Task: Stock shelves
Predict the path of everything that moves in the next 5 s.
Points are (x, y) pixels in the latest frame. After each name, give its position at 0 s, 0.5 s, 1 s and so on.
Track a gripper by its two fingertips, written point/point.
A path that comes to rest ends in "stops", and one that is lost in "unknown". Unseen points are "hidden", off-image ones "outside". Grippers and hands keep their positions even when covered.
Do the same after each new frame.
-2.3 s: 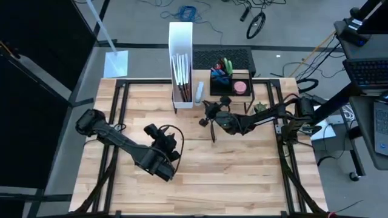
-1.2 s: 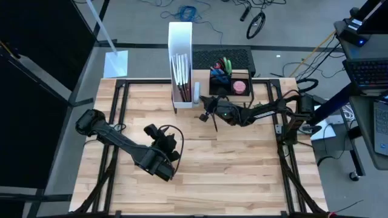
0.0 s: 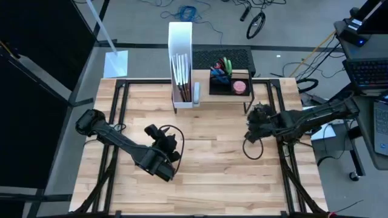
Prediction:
left gripper: (175, 134)/(169, 128) (173, 136)/(168, 129) (165, 131)/(160, 123) (158, 126)/(153, 119) stops
right gripper: (253, 108)/(260, 104) (254, 110)/(266, 105) (253, 112)/(265, 106) (253, 113)/(265, 107) (253, 114)/(264, 107) (254, 114)/(264, 108) (254, 114)/(264, 108) (253, 115)/(263, 109) (248, 122)/(257, 115) (232, 131)/(239, 122) (217, 131)/(221, 121)

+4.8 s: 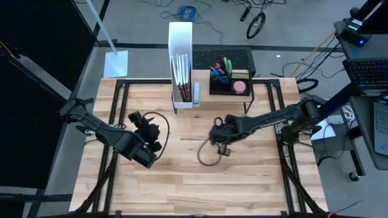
small potted succulent: hidden hidden hidden hidden hidden (213, 116) (213, 115) (213, 108) (213, 106) stops
right gripper: (221, 136)/(226, 126) (212, 123)/(215, 113) (212, 119)/(214, 109) (213, 120)/(215, 108) (215, 123)/(218, 114) (217, 129)/(219, 127) (213, 124)/(215, 123) (212, 115)/(214, 113) (213, 113)/(215, 112) (214, 112)/(216, 110) (215, 120)/(218, 118)

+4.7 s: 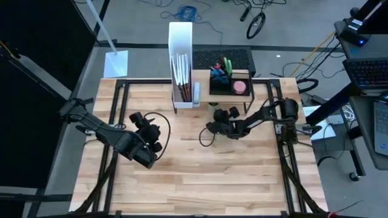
left gripper: (159, 127)/(155, 119) (167, 131)/(162, 124) (174, 136)/(169, 128) (181, 141)/(176, 133) (193, 142)/(189, 133) (197, 129)/(196, 120) (194, 112)/(196, 103) (189, 104)/(190, 96) stops
right gripper: (214, 111)/(216, 109) (216, 125)/(218, 124) (218, 140)/(220, 138) (221, 154)/(222, 153) (218, 145)/(221, 141) (217, 134)/(222, 127) (225, 106)/(231, 97) (233, 79)/(239, 69) (228, 72)/(233, 65) (228, 65)/(231, 62) (233, 75)/(235, 72)

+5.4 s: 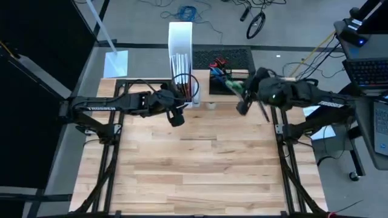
green-handled scissors: (235, 90) (243, 116) hidden (242, 132) (238, 132) stops
red and black scissors: (219, 67) (219, 67) (219, 67) (219, 67) (219, 67) (219, 67) (219, 67) (219, 67) (219, 66) (223, 68) (233, 76)
right gripper: (236, 88)/(239, 85) (238, 115)/(241, 113) (239, 127)/(242, 124) (238, 130)/(244, 124) (231, 119)/(239, 110) (224, 90)/(232, 81) (223, 70)/(229, 61) (219, 66)/(222, 59) (216, 63)/(217, 58) (221, 65)/(222, 62) (231, 73)/(232, 70)

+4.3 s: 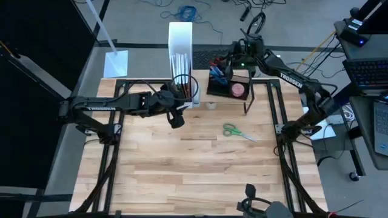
red and black scissors: (219, 65) (229, 73) (238, 81) (240, 111) (237, 126) (235, 131) (234, 134) stops
right gripper: (218, 62)/(218, 59) (227, 69)/(228, 66) (236, 77)/(238, 74) (233, 109)/(236, 106) (231, 125)/(233, 121) (229, 129)/(232, 125) (227, 130)/(233, 122) (226, 115)/(232, 106) (228, 86)/(232, 77) (225, 78)/(228, 71) (220, 77)/(223, 70)

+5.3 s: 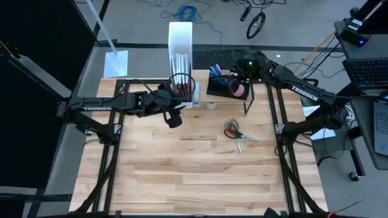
black pen: (218, 78) (219, 78) (222, 77) (228, 77) (240, 93) (251, 123) (260, 150) (267, 161) stops
right gripper: (218, 77)/(221, 71) (218, 77)/(220, 73) (219, 75)/(220, 73) (225, 74)/(227, 72) (236, 89)/(237, 87) (245, 118)/(247, 116) (252, 140)/(254, 138) (254, 152)/(260, 148) (239, 125)/(247, 119) (226, 94)/(231, 87) (220, 73)/(222, 66)

